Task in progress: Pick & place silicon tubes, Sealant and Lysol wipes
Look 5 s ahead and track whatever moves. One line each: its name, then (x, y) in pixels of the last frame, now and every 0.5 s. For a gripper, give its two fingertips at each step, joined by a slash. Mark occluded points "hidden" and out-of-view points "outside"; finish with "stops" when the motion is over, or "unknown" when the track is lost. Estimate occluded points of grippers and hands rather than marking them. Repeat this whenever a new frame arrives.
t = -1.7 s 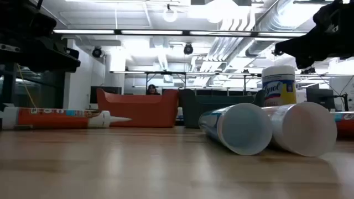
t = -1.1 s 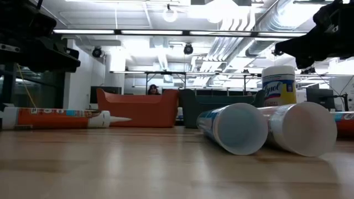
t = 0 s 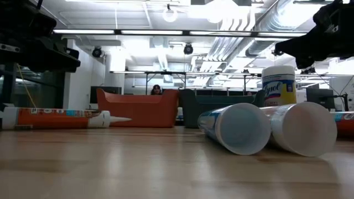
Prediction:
robot's left gripper: (76, 67)/(76, 67) (76, 67)/(76, 67) (85, 66)/(85, 66) (93, 62)/(92, 62) (99, 52)/(98, 47) (100, 34)/(101, 29) (106, 37)/(106, 36) (89, 52)/(91, 48) (77, 73)/(84, 71) (78, 88)/(83, 90) (81, 100)/(86, 101)

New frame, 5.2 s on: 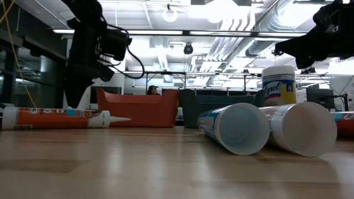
orange sealant tube with white nozzle: (62, 119) (62, 119) (63, 119) (63, 119) (63, 119) (63, 119) (64, 119) (64, 118) (73, 111) (91, 91) (112, 65)
robot's left gripper: (71, 106)/(74, 109) (63, 121)/(66, 124) (58, 130)/(61, 133) (58, 131)/(60, 133) (55, 133)/(56, 135) (55, 133)/(56, 135) (55, 134)/(56, 136) (56, 134)/(56, 136) (69, 124)/(68, 121) (96, 108)/(94, 103) (114, 71)/(111, 72)

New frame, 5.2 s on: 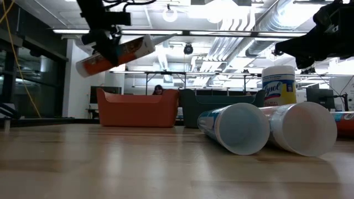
orange sealant tube with white nozzle: (121, 55) (133, 61) (142, 74) (148, 85) (146, 90) (142, 96) (139, 104) stops
robot's left gripper: (121, 63)/(119, 66) (132, 67)/(129, 72) (144, 77)/(142, 81) (147, 86)/(146, 90) (146, 94)/(145, 98) (143, 96)/(142, 100) (142, 94)/(142, 101) (144, 92)/(144, 99) (154, 76)/(158, 82) (164, 73)/(174, 72) (172, 71)/(182, 65)

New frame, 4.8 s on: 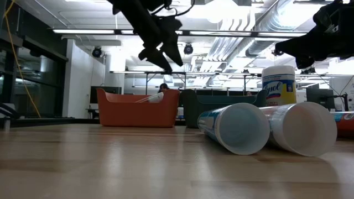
blue and white silicone tube: (233, 128) (233, 128) (233, 128) (233, 128) (233, 128) (233, 128) (238, 127) (235, 127) (201, 126) (185, 125) (184, 125)
orange sealant tube with barcode: (295, 128) (295, 128) (295, 128) (295, 128) (295, 128) (295, 128) (295, 128) (297, 128) (298, 128) (289, 127) (282, 127)
robot's left gripper: (172, 72)/(182, 67) (167, 82)/(181, 76) (185, 97)/(207, 83) (198, 86)/(226, 68) (208, 85)/(241, 73) (204, 100)/(240, 91) (202, 122)/(238, 115) (203, 140)/(241, 135) (189, 145)/(227, 144) (170, 156)/(201, 165) (173, 158)/(199, 165)

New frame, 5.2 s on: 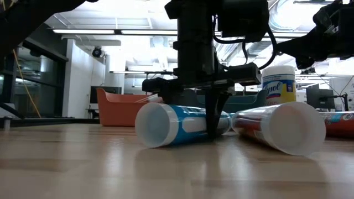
blue and white silicone tube: (183, 124) (180, 121) (177, 118) (185, 88) (191, 59) (198, 58) (207, 64) (213, 54) (222, 41) (228, 28) (230, 22)
orange sealant tube with barcode: (281, 127) (290, 127) (299, 128) (301, 128) stops
robot's left gripper: (176, 159)/(198, 164) (175, 156)/(195, 163) (176, 132)/(191, 139) (184, 98)/(195, 102) (192, 65)/(199, 65) (206, 66)/(211, 65) (209, 73)/(213, 73) (214, 66)/(218, 65) (227, 51)/(232, 47) (237, 31)/(242, 25) (237, 30)/(242, 24)
robot's right gripper: (275, 48)/(275, 48) (275, 48)/(275, 48) (275, 48)/(275, 48) (275, 48)/(275, 48) (275, 48)/(275, 48) (275, 48)/(275, 48) (275, 48)/(275, 48) (275, 48)/(275, 48) (275, 48)/(275, 48) (274, 48)/(274, 48) (276, 28)/(275, 29)

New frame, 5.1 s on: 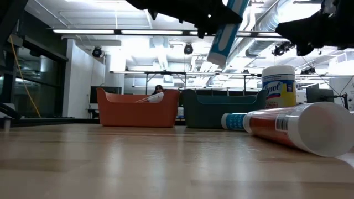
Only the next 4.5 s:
blue and white silicone tube: (231, 22) (232, 17) (232, 17) (232, 16) (233, 22) (237, 40) (239, 44) (231, 50) (224, 67) (226, 88)
robot's left gripper: (239, 28)/(243, 21) (241, 23)/(245, 16) (241, 23)/(245, 15) (242, 21)/(246, 13) (242, 22)/(245, 14) (225, 50)/(235, 41) (197, 57)/(206, 52) (164, 91)/(170, 93) (143, 104)/(150, 104) (140, 84)/(148, 80)
robot's right gripper: (277, 26)/(275, 29) (276, 6)/(271, 18) outside/(239, 7) outside/(215, 2) outside/(214, 7) (215, 29)/(216, 33) (216, 43)/(218, 45) (208, 41)/(209, 42) (208, 75)/(208, 74) (215, 100)/(215, 98)

